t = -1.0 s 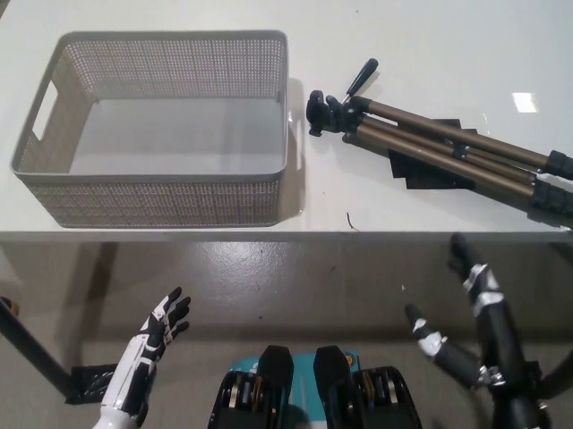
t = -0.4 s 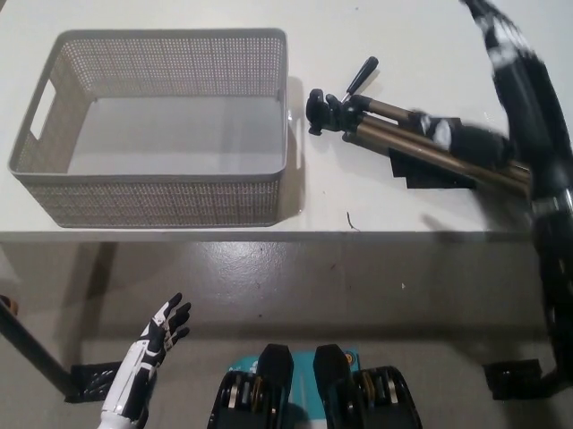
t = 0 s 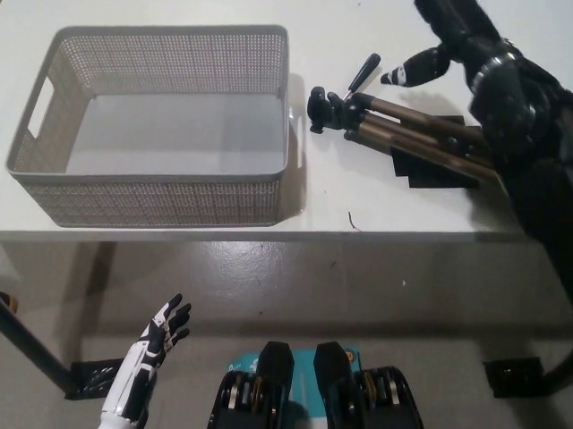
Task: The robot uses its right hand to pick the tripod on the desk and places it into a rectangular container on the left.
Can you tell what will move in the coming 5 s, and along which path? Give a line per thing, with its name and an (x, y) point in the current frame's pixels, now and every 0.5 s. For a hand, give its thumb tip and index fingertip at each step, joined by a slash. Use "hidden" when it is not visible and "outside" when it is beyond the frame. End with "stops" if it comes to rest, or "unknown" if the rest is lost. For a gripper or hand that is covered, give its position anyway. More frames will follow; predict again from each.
folded bronze and black tripod: (455, 152) (455, 152) (456, 151) (456, 150) (457, 150) (453, 152) (454, 152) (464, 147) (470, 133) (464, 104) (451, 61)
left robot hand: (165, 331)/(180, 295) (166, 333)/(183, 298) (169, 341)/(186, 307) (187, 344)/(190, 310) (191, 353)/(190, 318) (204, 355)/(195, 315) (210, 354)/(198, 312) (212, 351)/(199, 308) (211, 349)/(198, 306) (210, 360)/(197, 317) (208, 376)/(194, 333)
right robot hand: (382, 80)/(412, 0) (434, 142)/(432, 70) (430, 148)/(432, 77) (411, 98)/(415, 19) (421, 153)/(423, 79) (422, 182)/(421, 110) (411, 173)/(423, 116) (410, 149)/(432, 105) (423, 120)/(446, 83) (433, 100)/(457, 68) outside

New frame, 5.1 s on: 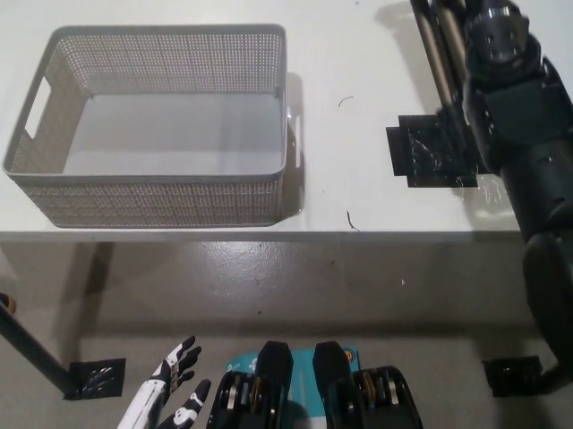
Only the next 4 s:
folded bronze and black tripod: (448, 49) (376, 32) (270, 60) (246, 87) (214, 139) (215, 137) (208, 139) stops
left robot hand: (208, 381)/(193, 337) (212, 395)/(198, 350) (227, 394)/(214, 350) (233, 393)/(222, 348) (243, 393)/(233, 342) (245, 384)/(237, 326) (244, 358)/(236, 315) (229, 341)/(229, 301) (205, 324)/(219, 290)
right robot hand: outside outside (195, 71)/(190, 4) (183, 70)/(178, 14) (139, 38)/(157, 0) outside outside (507, 209)/(561, 131) (357, 379)/(408, 273)

